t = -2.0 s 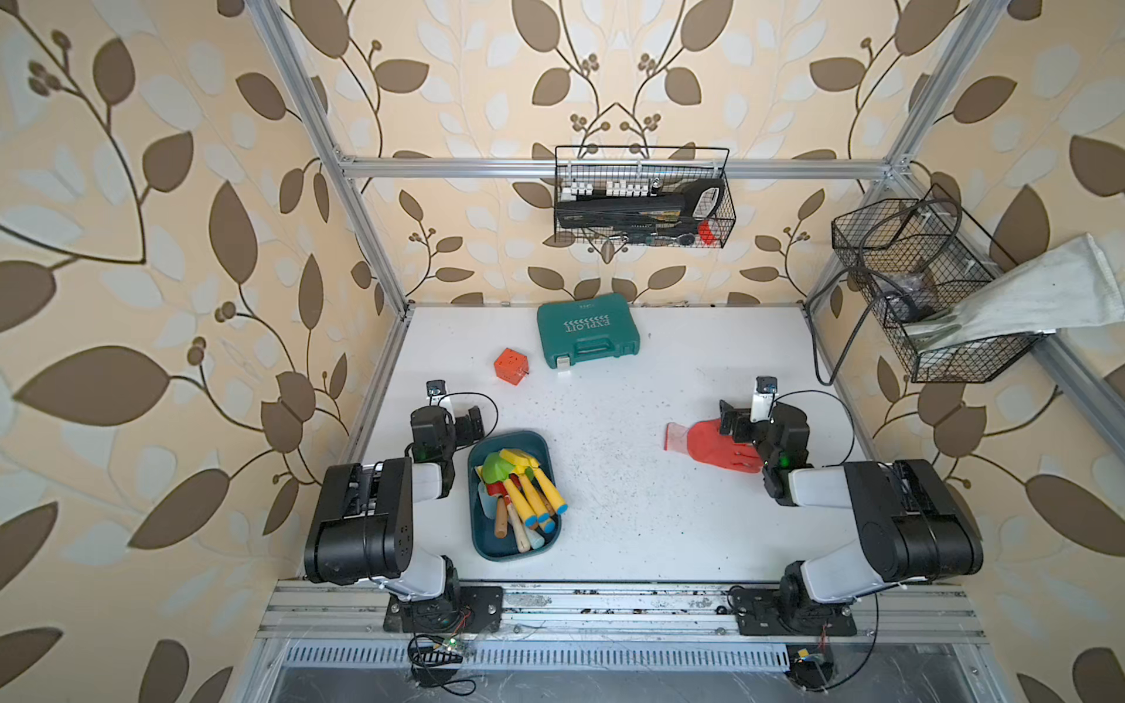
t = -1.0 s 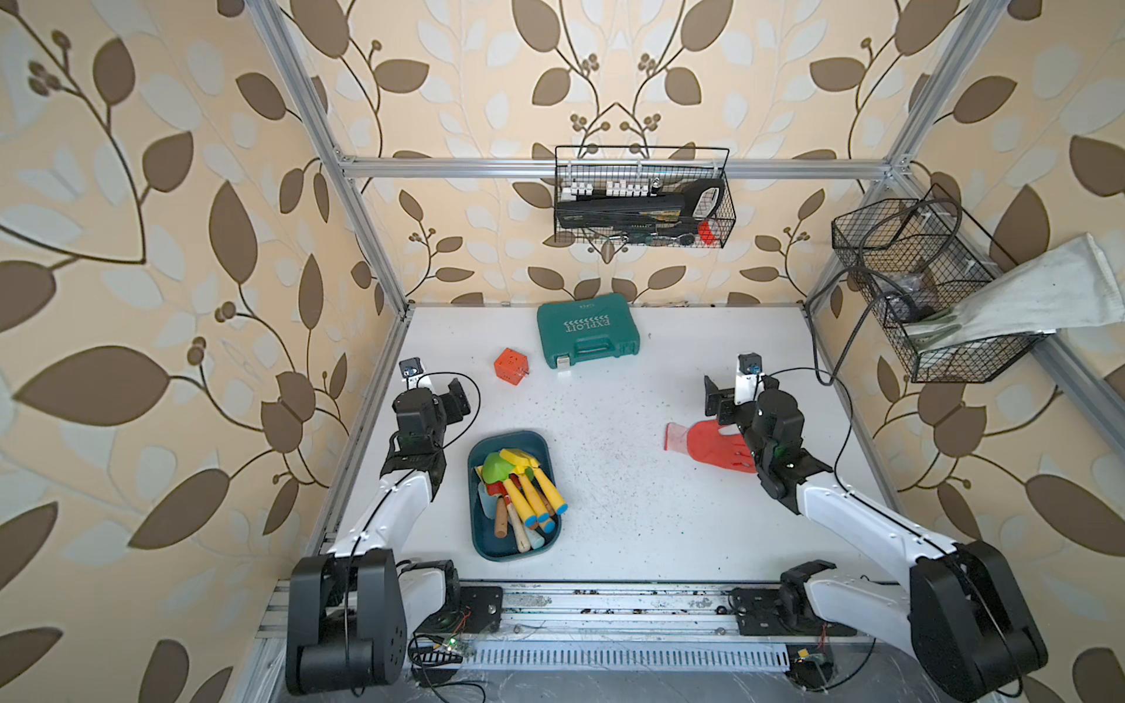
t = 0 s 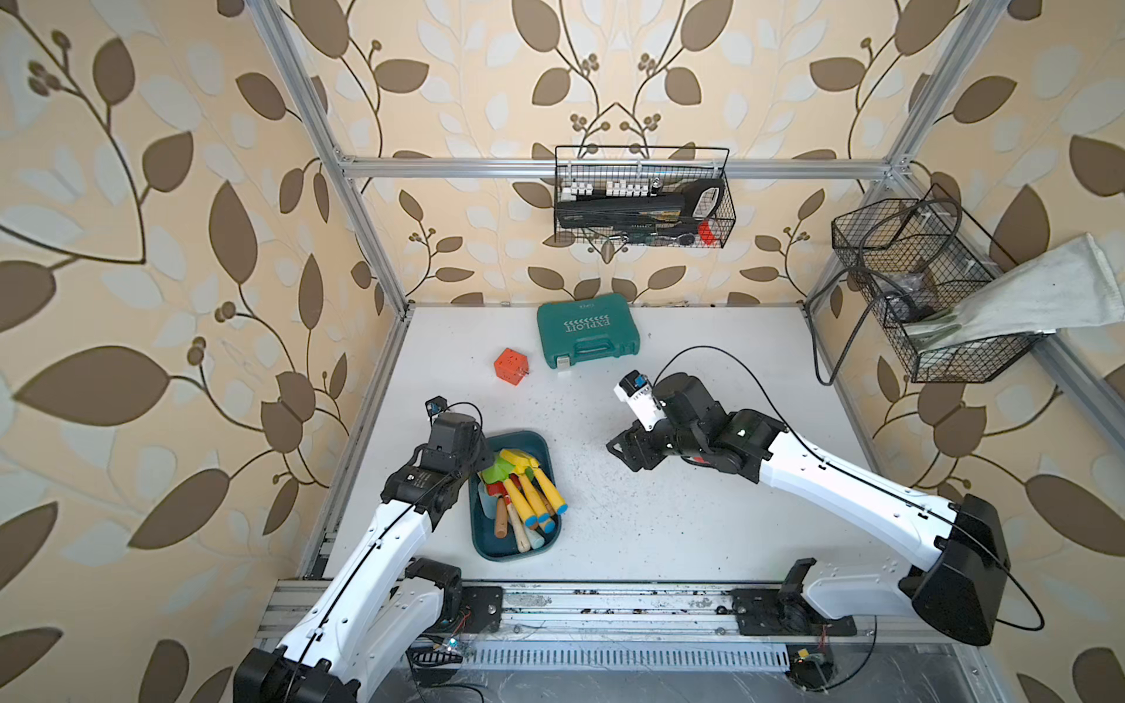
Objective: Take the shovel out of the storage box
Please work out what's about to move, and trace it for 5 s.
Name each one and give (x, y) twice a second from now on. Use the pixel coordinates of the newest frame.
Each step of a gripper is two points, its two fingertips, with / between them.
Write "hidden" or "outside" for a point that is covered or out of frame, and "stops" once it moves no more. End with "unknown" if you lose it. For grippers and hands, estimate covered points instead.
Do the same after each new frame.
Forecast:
dark teal storage box: (513, 494) (513, 494) (513, 494) (518, 488) (529, 473) (539, 459) stops
yellow toy shovel: (534, 478) (534, 478) (534, 478) (538, 472) (548, 456) (556, 442) (559, 438) (559, 437) (559, 436) (555, 428) (576, 404)
green shovel with yellow handle: (508, 489) (508, 489) (508, 489) (513, 483) (524, 468) (533, 456) (536, 450) stops
yellow square-bladed toy shovel: (527, 490) (527, 490) (527, 490) (531, 484) (541, 468) (549, 454) stops
red shovel with wooden handle: (508, 510) (508, 510) (508, 510) (512, 503) (523, 487) (532, 473) stops
light blue trowel with wooden handle: (494, 508) (494, 508) (494, 508) (498, 502) (509, 487) (518, 473) stops
robot's left gripper: (461, 451)/(483, 441) (456, 474)/(475, 463) (462, 467)/(470, 462) (463, 466)/(472, 460) (471, 458)/(474, 456) (490, 433)/(492, 432) (489, 424)/(506, 418) (483, 426)/(510, 416) (484, 430)/(512, 420) stops
robot's right gripper: (608, 448)/(633, 429) (603, 453)/(625, 437) (597, 454)/(618, 437) (597, 455)/(618, 438) (596, 456)/(616, 439) (592, 461)/(616, 443) (576, 452)/(598, 439) (574, 460)/(593, 450) (576, 459)/(588, 454) (576, 450)/(585, 445) (591, 432)/(601, 426)

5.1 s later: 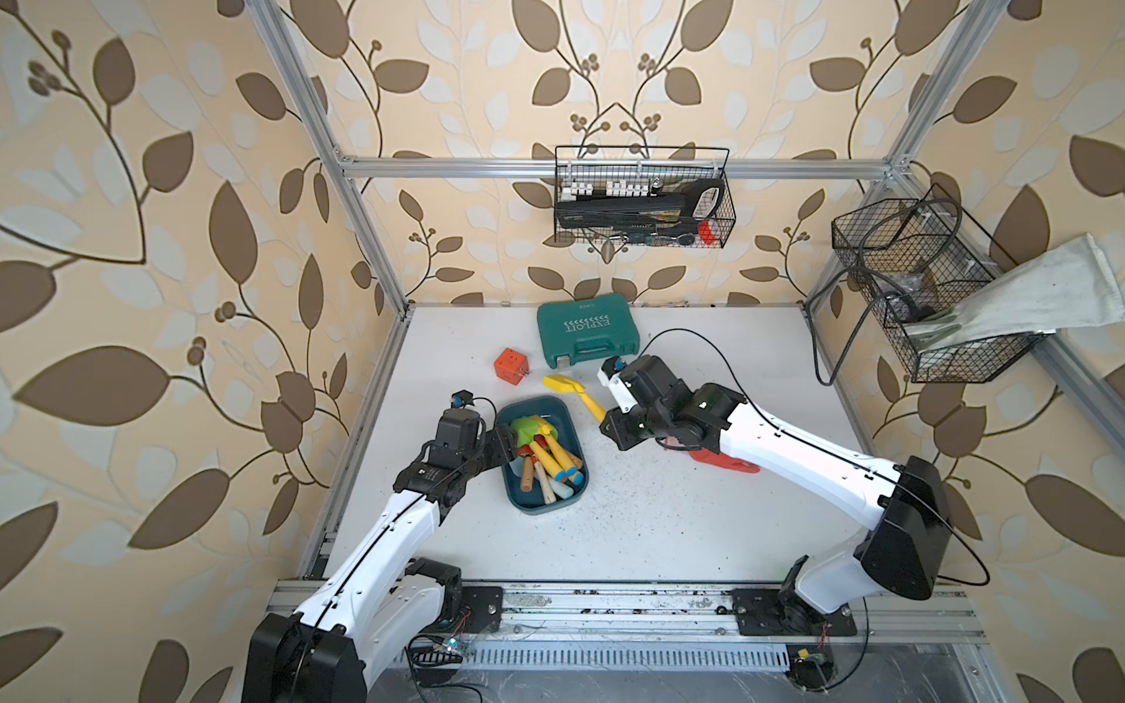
yellow toy shovel: (582, 399) (649, 366) (670, 343) stops
robot's left gripper: (487, 444)/(515, 435) (498, 442)/(525, 435) (509, 446)/(536, 441) (512, 447)/(539, 443) (511, 446)/(539, 443) (507, 446)/(536, 441) (491, 448)/(524, 440) (476, 451)/(508, 439) stops
robot's right gripper: (604, 428)/(613, 423) (660, 390)/(670, 391) (675, 364)/(684, 365) (669, 365)/(678, 366) (664, 376)/(678, 376) (652, 365)/(679, 363) (584, 432)/(605, 419) (558, 484)/(575, 468) (538, 474)/(555, 459) stops

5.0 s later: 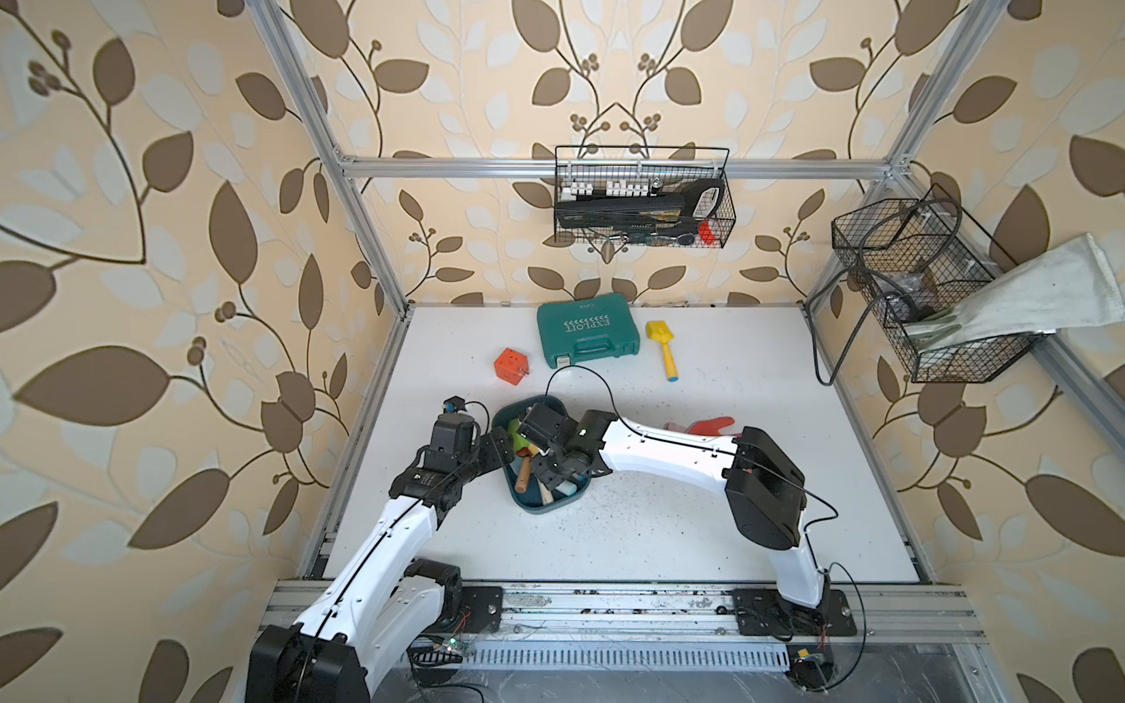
green shovel with yellow handle: (536, 448) (591, 417) (646, 386) (701, 355) (700, 346) (691, 341) stops
robot's left gripper: (478, 452)/(510, 439) (478, 451)/(510, 438) (499, 441)/(529, 434) (522, 441)/(551, 438) (531, 439)/(560, 431) (540, 448)/(567, 440) (544, 451)/(566, 443) (552, 450)/(568, 443) (552, 450)/(563, 446) (551, 421)/(557, 419) (535, 430)/(555, 425)
robot's right gripper: (544, 471)/(554, 463) (552, 459)/(562, 452) (627, 407)/(637, 406) (697, 370)/(706, 373) (697, 357)/(705, 360) (688, 352)/(697, 355) (684, 356)/(699, 362) (683, 344)/(701, 348) (693, 323)/(712, 328) (665, 348)/(685, 351) (668, 360)/(689, 362)

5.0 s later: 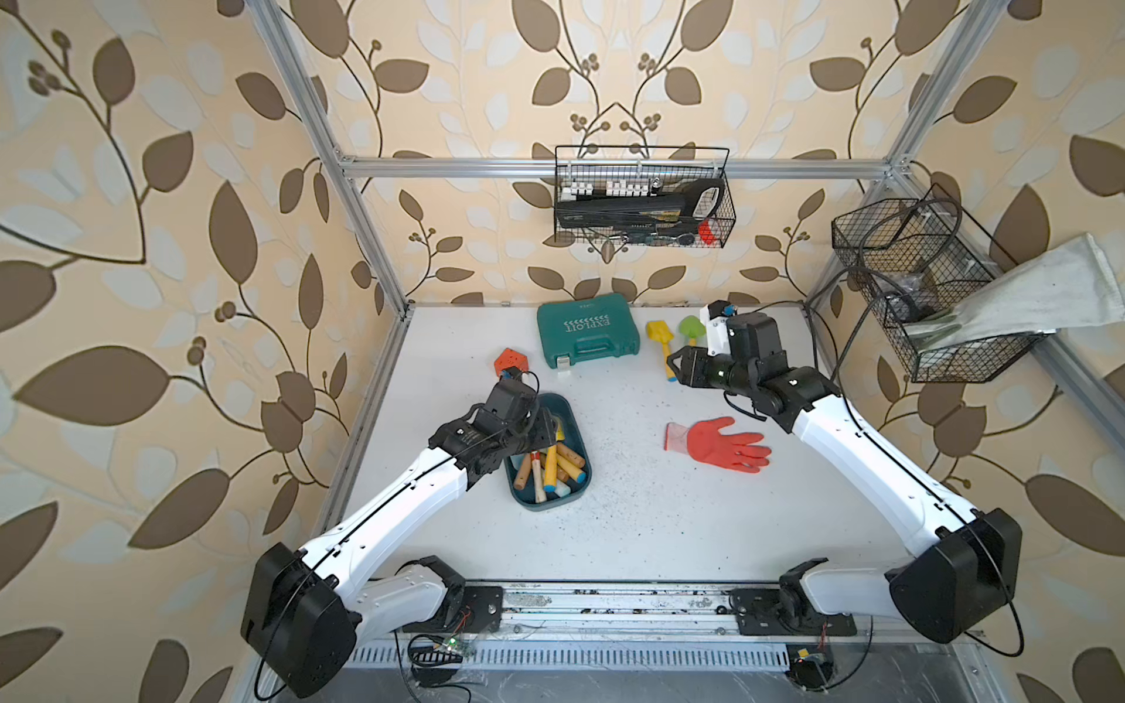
yellow square-bladed toy shovel: (552, 450) (552, 452) (550, 452) (550, 417) (570, 381) (580, 372) (588, 373) (598, 371) (608, 368) (629, 361) (672, 343)
robot's left gripper: (535, 430)/(555, 425) (539, 455)/(556, 451) (547, 463)/(557, 461) (548, 438)/(558, 436) (567, 398)/(576, 400) (577, 391)/(586, 394) (582, 394)/(590, 397) (594, 390)/(602, 393) (604, 389)/(612, 392) (603, 389)/(617, 394) (571, 394)/(602, 401)
robot's right gripper: (668, 360)/(689, 362) (666, 362)/(687, 364) (664, 363)/(685, 365) (664, 370)/(684, 372) (645, 405)/(659, 403) (622, 420)/(634, 413) (620, 425)/(634, 416) (603, 433)/(618, 423) (595, 421)/(609, 415) (595, 418)/(601, 416) (675, 363)/(683, 365)

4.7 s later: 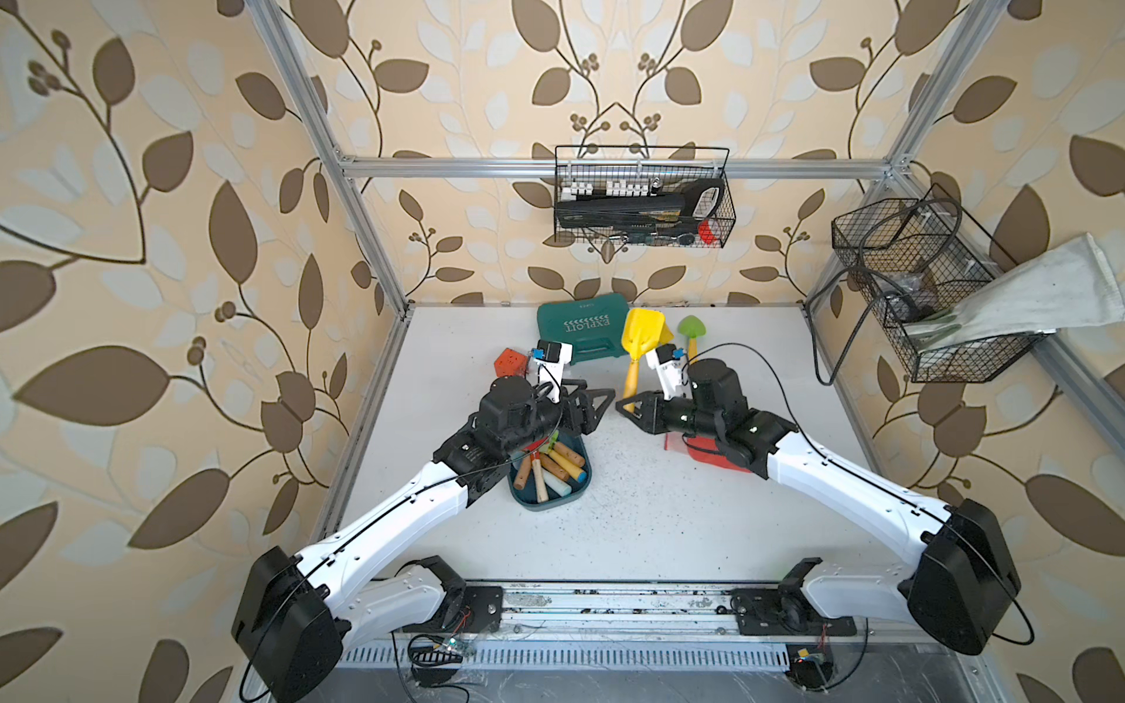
yellow square-bladed toy shovel: (638, 359) (694, 332) (726, 320) (721, 329) (717, 337) stops
robot's left gripper: (586, 384)/(612, 392) (563, 401)/(595, 405) (550, 413)/(583, 413) (548, 415)/(580, 414) (547, 415)/(580, 414) (546, 417)/(578, 415) (539, 425)/(569, 421) (525, 434)/(550, 428) (524, 453)/(549, 448) (525, 458)/(545, 454) (533, 454)/(543, 453)
robot's right gripper: (619, 405)/(626, 405) (698, 354)/(706, 357) (712, 354)/(720, 358) (706, 360)/(713, 364) (704, 359)/(718, 368) (668, 389)/(690, 391) (661, 401)/(685, 402) (664, 398)/(687, 399) stops

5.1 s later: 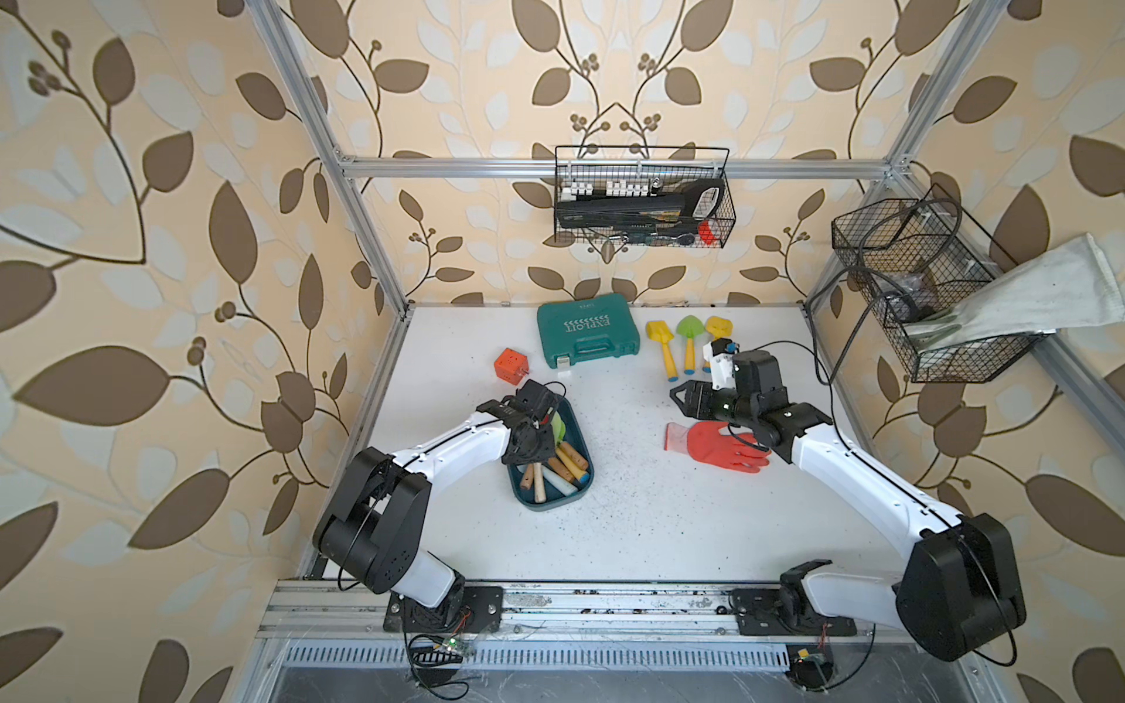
red shovel with wooden handle: (536, 460) (547, 448) (566, 409) (589, 380) (611, 373) (621, 376) (634, 376) (677, 365) (723, 349) (744, 342) (740, 344)
robot's left gripper: (533, 454)/(543, 453) (536, 451)/(545, 450) (560, 409)/(569, 409) (586, 383)/(594, 383) (609, 377)/(616, 378) (623, 380)/(630, 381) (612, 381)/(638, 386) (563, 409)/(594, 412) (557, 415)/(586, 417) stops
robot's right gripper: (671, 393)/(692, 395) (671, 393)/(692, 395) (666, 395)/(687, 395) (631, 414)/(650, 407) (614, 425)/(631, 416) (616, 421)/(625, 416) (620, 421)/(625, 418) (691, 387)/(696, 388) (740, 355)/(745, 358) (728, 357)/(733, 362) (725, 356)/(733, 363)

